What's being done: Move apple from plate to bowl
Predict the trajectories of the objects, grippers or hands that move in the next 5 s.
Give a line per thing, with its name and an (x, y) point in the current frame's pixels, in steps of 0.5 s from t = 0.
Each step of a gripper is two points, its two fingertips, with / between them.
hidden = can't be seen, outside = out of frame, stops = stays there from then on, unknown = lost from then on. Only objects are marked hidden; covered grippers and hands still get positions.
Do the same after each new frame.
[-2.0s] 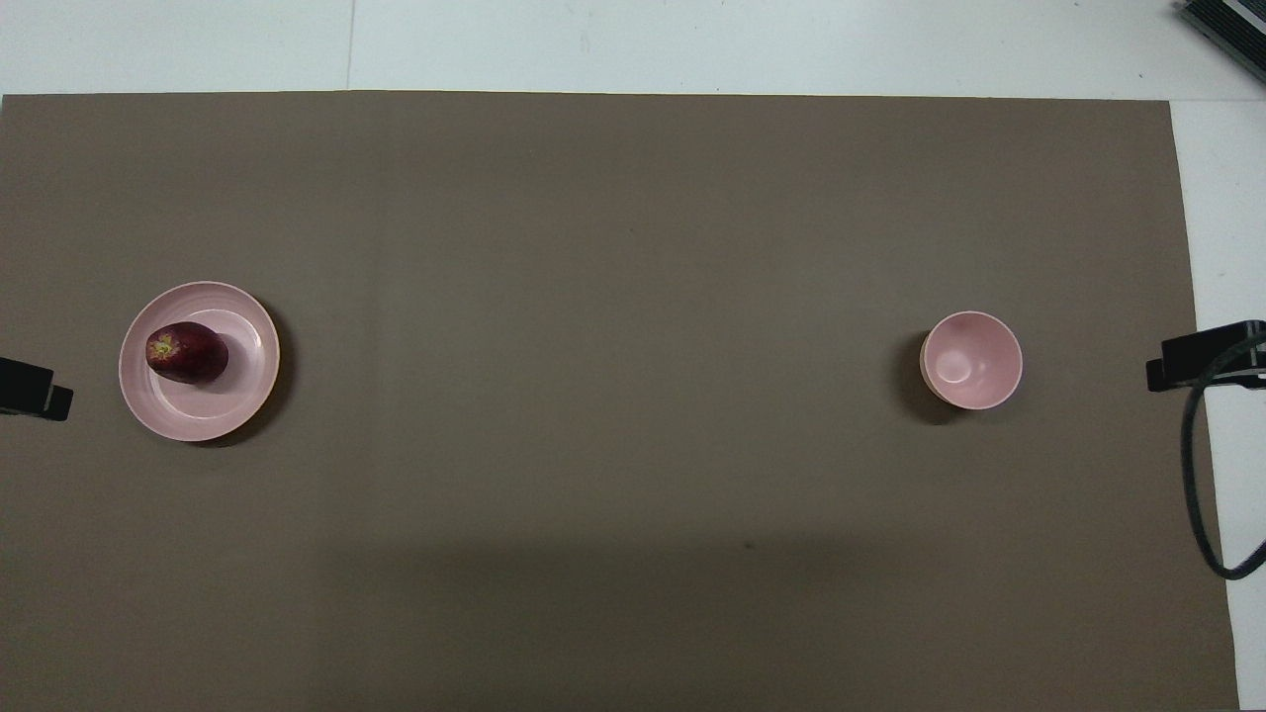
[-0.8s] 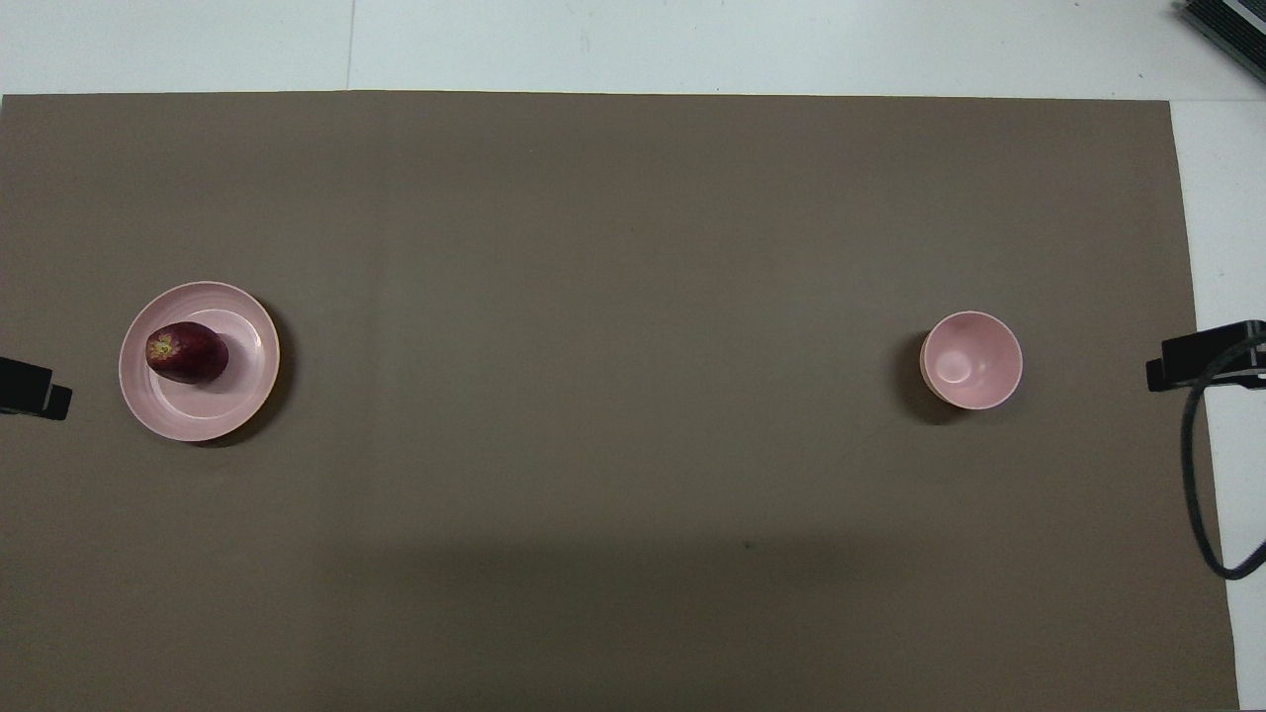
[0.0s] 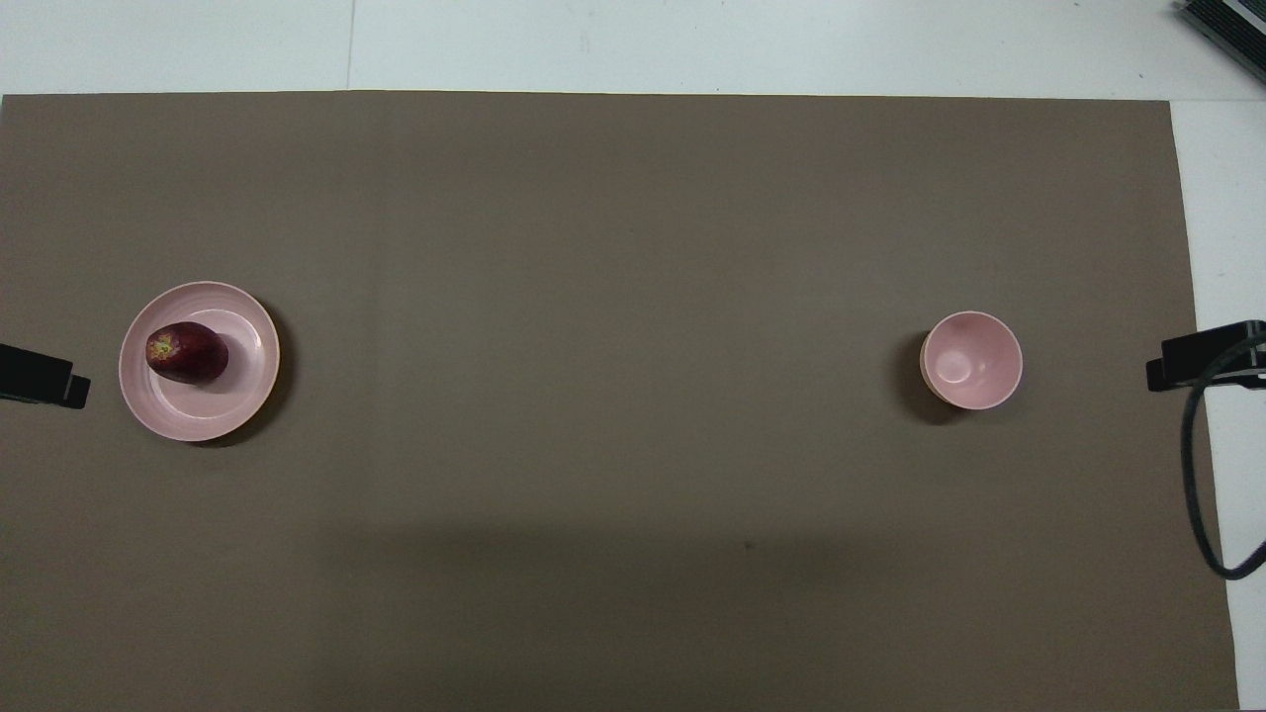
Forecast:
dark red apple: (188, 352) (188, 352) (188, 352) (188, 352) (188, 352) (189, 351) (192, 351) (237, 366) (328, 350) (408, 340) (487, 324)
robot's left gripper: (77, 392)/outside (107, 374)/(4, 363) (144, 370)/(57, 355) (200, 346)/(126, 338) (206, 356)/(137, 346) (202, 357)/(153, 350) (195, 353)/(144, 345) (243, 370)/(198, 366) (321, 345)/(287, 351) (403, 334)/(376, 348) (477, 309)/(453, 329)
robot's right gripper: outside/(1157, 377) outside/(1157, 377) outside/(1157, 377) outside/(1157, 377) outside/(1157, 377) outside/(1157, 377) outside/(1170, 377) (1205, 380)/(1101, 357) (1057, 368)/(984, 306) (902, 336)/(856, 246) (758, 343)/(722, 247)

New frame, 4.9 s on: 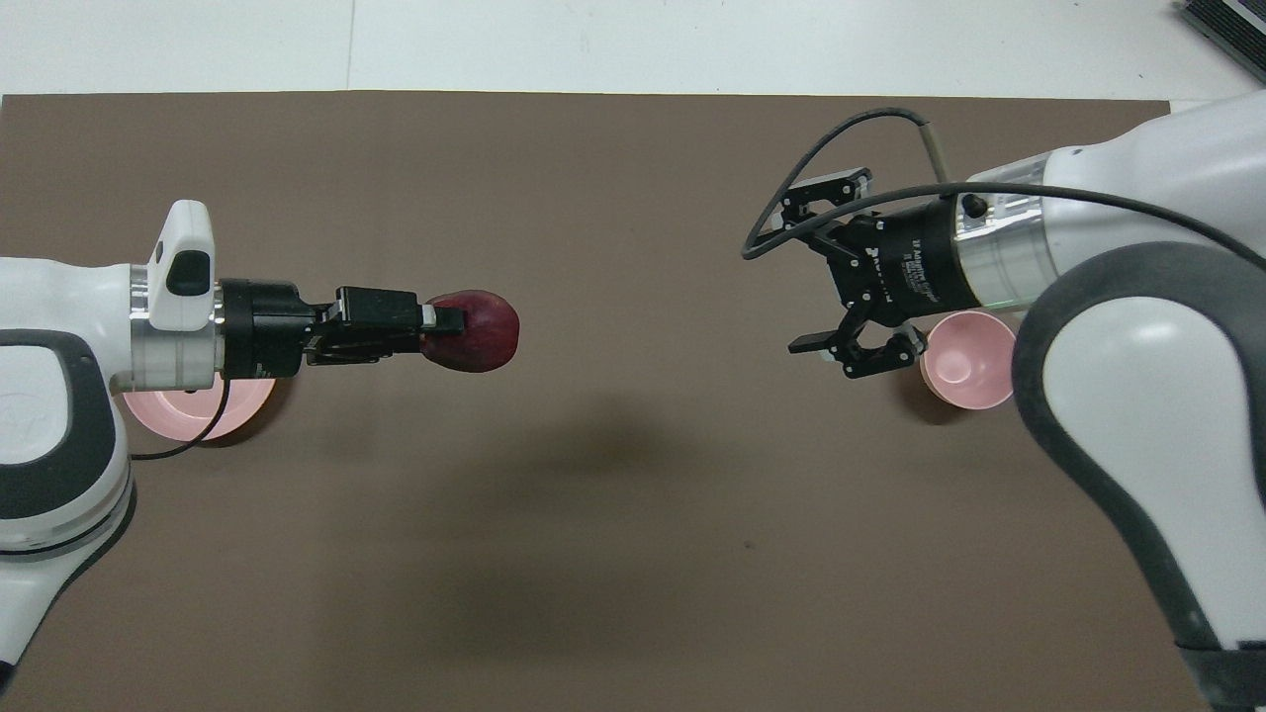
dark red apple: (469, 330) (557, 301) (592, 297) (603, 298) (613, 302) (615, 303) (633, 291) (750, 291) (906, 317) (971, 338) (976, 342)
robot's left gripper: (461, 318)/(437, 337) (549, 290)/(521, 313) (585, 286)/(554, 310) (601, 287)/(569, 312) (610, 289)/(578, 315) (612, 289)/(580, 316) (601, 269)/(561, 316) (573, 254)/(536, 306) (491, 310)/(431, 336) (347, 353)/(262, 353) (223, 321)/(121, 315)
robot's right gripper: (789, 341)/(751, 246) (665, 343)/(638, 245) (640, 339)/(617, 241) (628, 348)/(605, 255) (615, 348)/(593, 262) (615, 343)/(595, 267) (637, 329)/(617, 254) (741, 318)/(709, 253) (923, 317)/(867, 289) (997, 340)/(939, 327) (1000, 340)/(944, 327)

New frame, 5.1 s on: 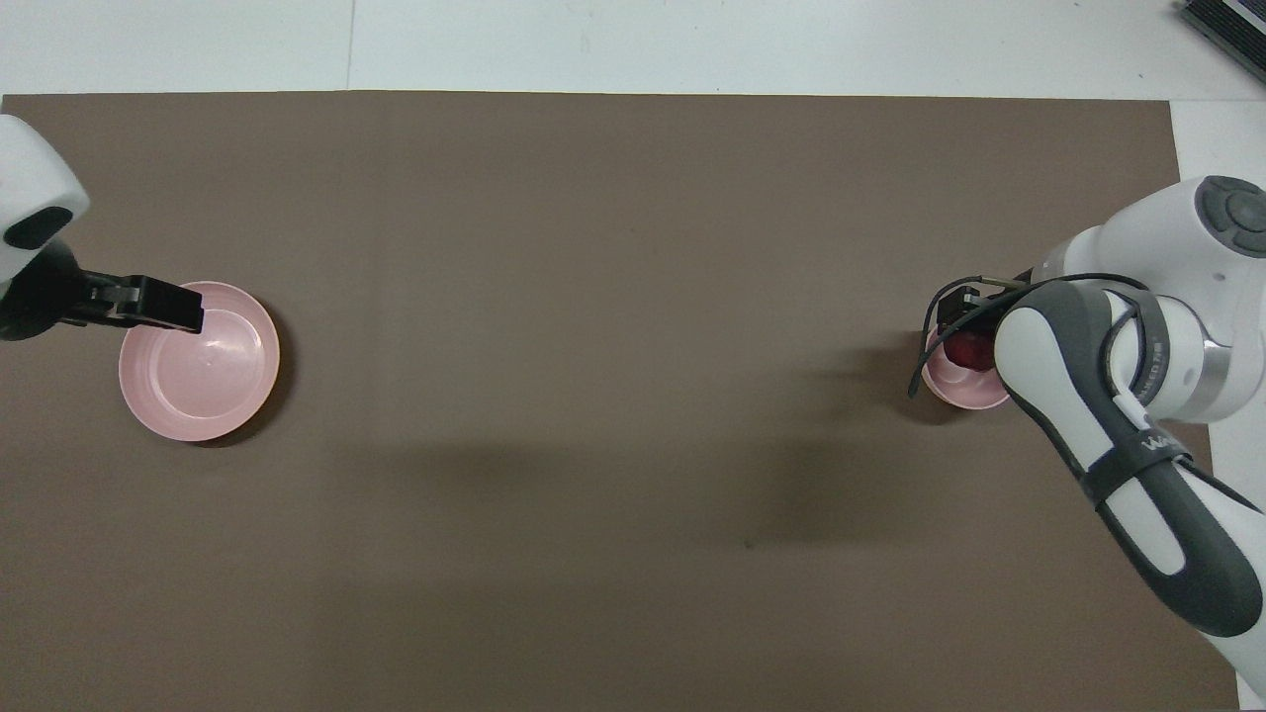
robot's left gripper: (193, 321)/(84, 315) (121, 353)/(0, 344) (113, 354)/outside stops
robot's right gripper: (999, 341)/(943, 328) (990, 345)/(935, 333) (988, 345)/(933, 333) (986, 353)/(931, 341) (989, 360)/(930, 347) (1016, 338)/(947, 322) (1066, 318)/(983, 308) (1157, 318)/(1053, 307) (1262, 352)/(1140, 342) outside/(1152, 370) outside/(1178, 370)

